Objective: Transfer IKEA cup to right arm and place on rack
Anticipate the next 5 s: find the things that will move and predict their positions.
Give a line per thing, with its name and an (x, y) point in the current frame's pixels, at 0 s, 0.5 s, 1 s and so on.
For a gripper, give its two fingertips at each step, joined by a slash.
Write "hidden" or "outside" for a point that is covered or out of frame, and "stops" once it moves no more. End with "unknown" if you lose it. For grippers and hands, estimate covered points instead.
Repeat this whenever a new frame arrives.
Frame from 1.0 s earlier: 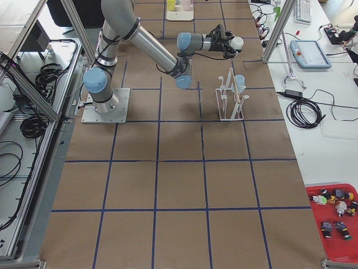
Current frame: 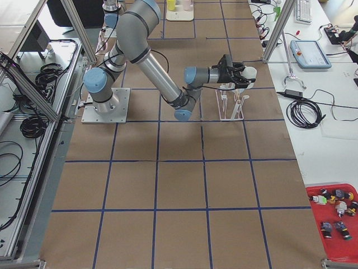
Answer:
white cup: (249, 76) (250, 81) (250, 86) (250, 91) (248, 96) (246, 100) stops
robot's right gripper: (254, 70)/(257, 80) (258, 78)/(261, 88) (255, 82)/(259, 92) (255, 84)/(258, 94) (253, 84)/(257, 96) (253, 82)/(257, 96) (251, 78)/(256, 93) (245, 75)/(248, 90) (226, 72)/(226, 87) (202, 55)/(201, 70) (188, 42)/(187, 57)

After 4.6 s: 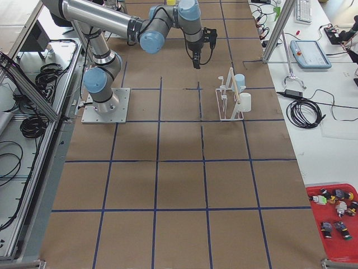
robot's right gripper: (200, 54)/(199, 68) (187, 42)/(186, 56) (192, 35)/(193, 46) (192, 35)/(193, 46) (185, 35)/(185, 46) (183, 36)/(183, 47) stops

